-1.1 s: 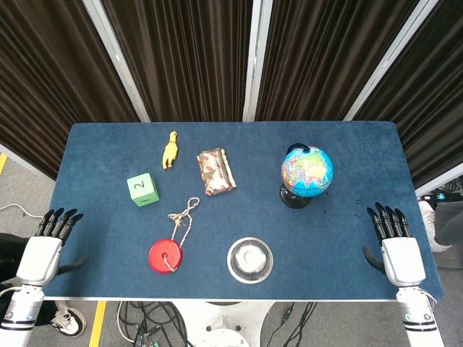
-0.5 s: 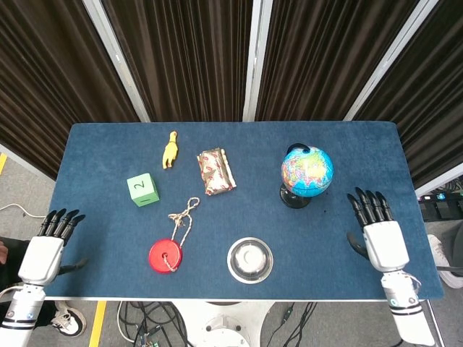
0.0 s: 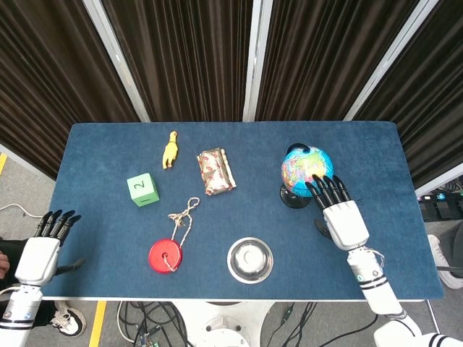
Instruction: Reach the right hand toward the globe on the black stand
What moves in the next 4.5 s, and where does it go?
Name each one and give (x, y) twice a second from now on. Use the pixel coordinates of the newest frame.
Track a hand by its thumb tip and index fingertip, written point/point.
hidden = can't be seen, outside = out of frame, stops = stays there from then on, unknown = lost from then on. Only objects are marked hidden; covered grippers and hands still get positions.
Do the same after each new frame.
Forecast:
right hand: (315, 220)/(306, 182) (328, 215)/(323, 174) (348, 214)/(353, 172) (332, 223)/(330, 184) (332, 226)/(330, 188) (352, 221)/(360, 181) (334, 222)/(334, 185) (321, 224)/(314, 187) (338, 222)/(338, 184) (346, 233)/(347, 194)

